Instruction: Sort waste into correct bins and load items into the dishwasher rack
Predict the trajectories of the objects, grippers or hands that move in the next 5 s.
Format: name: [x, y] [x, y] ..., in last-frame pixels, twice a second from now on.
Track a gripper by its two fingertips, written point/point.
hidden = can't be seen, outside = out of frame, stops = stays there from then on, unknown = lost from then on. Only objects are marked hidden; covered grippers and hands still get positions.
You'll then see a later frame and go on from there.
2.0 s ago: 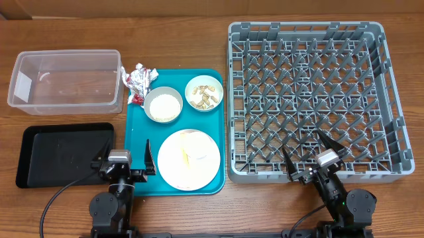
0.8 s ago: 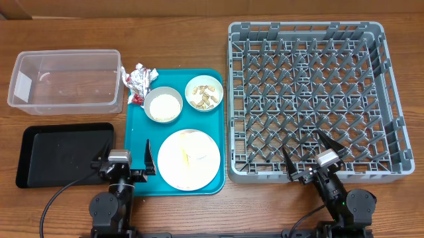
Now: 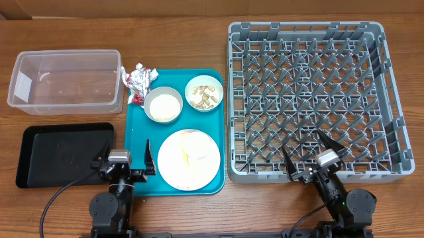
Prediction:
white cup: [197, 145] [197, 145] [197, 145] [197, 145] [197, 145] [197, 145] [196, 143] [194, 137] [204, 127] [226, 110] [239, 116]
robot's left gripper: [111, 140]/[148, 141] [113, 141]/[148, 140] [124, 140]/[156, 141] [128, 144]/[161, 150] [128, 138]/[161, 135] [152, 146]/[182, 142] [170, 145]/[191, 143] [182, 142]/[182, 142] [185, 115]/[185, 115] [211, 105]/[211, 105] [226, 108]/[226, 108]
robot's right gripper: [283, 149]/[316, 132] [283, 149]/[316, 132] [281, 151]/[313, 132] [285, 152]/[318, 134] [284, 132]/[314, 123] [295, 134]/[326, 140] [305, 135]/[338, 144] [306, 137]/[338, 146] [290, 139]/[318, 138] [269, 149]/[278, 126] [260, 165]/[260, 126]

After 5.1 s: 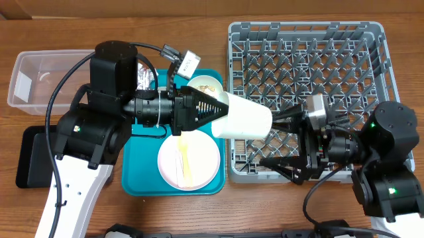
white cup: [242, 117] [246, 123] [245, 124] [246, 113] [268, 108] [313, 118] [327, 132] [324, 136] stops
robot's left gripper: [227, 108]/[227, 109] [232, 113]/[232, 113] [226, 105]/[237, 118] [193, 100]/[220, 106] [158, 96]/[190, 97] [146, 107]/[181, 105] [144, 108]/[180, 108] [144, 108]/[180, 108] [142, 110]/[177, 109] [143, 114]/[163, 106] [147, 120]/[163, 111]
robot's right gripper: [260, 161]/[260, 123] [259, 140]/[260, 107] [259, 139]/[259, 113] [257, 128]/[259, 108] [266, 113]/[278, 108] [319, 131]/[342, 135] [328, 133]/[350, 140] [318, 133]/[342, 141] [321, 113]/[358, 127] [311, 107]/[339, 119] [312, 113]/[336, 123]

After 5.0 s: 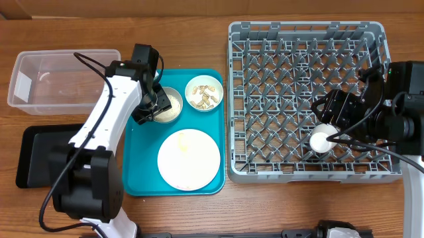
yellow plastic spoon: [185, 159] [185, 159] [185, 159] [185, 159] [185, 159] [188, 159] [193, 141] [213, 120] [242, 103] [238, 122] [237, 126]
robot's left gripper: [147, 120]/[163, 111] [147, 125]/[161, 116] [102, 126]/[125, 108] [75, 152]/[112, 125] [73, 158]/[110, 131] stops
robot's right gripper: [312, 113]/[336, 123] [307, 116]/[332, 123] [239, 117]/[264, 113] [195, 142]/[214, 139] [184, 162]/[196, 158] [189, 158]/[192, 158] [199, 149]/[201, 149] [233, 98]/[235, 97] [241, 102]/[250, 101] [211, 117]/[225, 113] [181, 156]/[196, 150]

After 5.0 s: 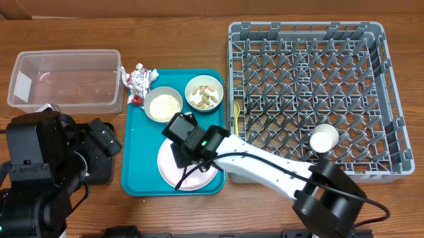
white plastic fork: [180, 162] [182, 162] [188, 160] [192, 158] [192, 160] [192, 160] [192, 160] [192, 160] [190, 161] [187, 161] [184, 163]
robot's right gripper: [181, 157]/[196, 151] [180, 164]/[192, 159] [195, 160]/[198, 158] [200, 118]/[206, 116] [190, 149]/[204, 144] [188, 150]/[202, 145] [187, 154]/[194, 152] [183, 157]/[190, 154] [182, 160]/[185, 159] [175, 162]/[184, 157] [178, 157]/[181, 155]

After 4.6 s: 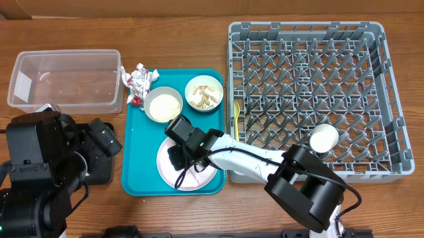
white plastic fork: [187, 161] [184, 164] [188, 158] [217, 122] [236, 109] [237, 119] stops
robot's left gripper: [73, 158]/[110, 131] [73, 158]/[110, 131] [73, 158]/[110, 131] [73, 158]/[110, 131] [73, 158]/[110, 131] [73, 158]/[110, 131] [96, 132]/[133, 113] [135, 122]/[164, 112] [142, 122]/[164, 109] [148, 125]/[163, 114] [150, 114]/[168, 108]
robot's right gripper: [175, 161]/[183, 157] [178, 157]/[181, 155] [198, 154]/[198, 154] [212, 110]/[213, 110] [240, 97]/[245, 95] [240, 91]/[259, 85] [296, 93]/[342, 92] [296, 100]/[340, 101] [290, 102]/[334, 104] [290, 104]/[334, 105] [290, 106]/[335, 107]

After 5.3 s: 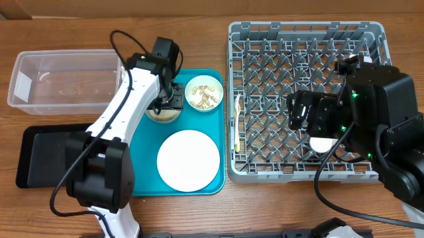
grey bowl: [163, 104] [163, 104] [160, 107] [155, 116] [142, 122] [87, 149] [93, 145] [97, 141] [91, 136] [88, 138] [85, 139]
white rice: [164, 107] [164, 107] [160, 110] [156, 118] [143, 124] [88, 151] hidden hidden [95, 167] stops
robot's left gripper: [159, 106]/[178, 107] [168, 108]/[186, 113] [176, 116]/[177, 116] [173, 122]/[173, 122] [161, 119]/[161, 119] [105, 134]/[106, 134] [101, 132]/[101, 132] [105, 141]/[106, 141] [98, 135]/[98, 135] [94, 137]/[94, 137] [92, 137]/[92, 137]

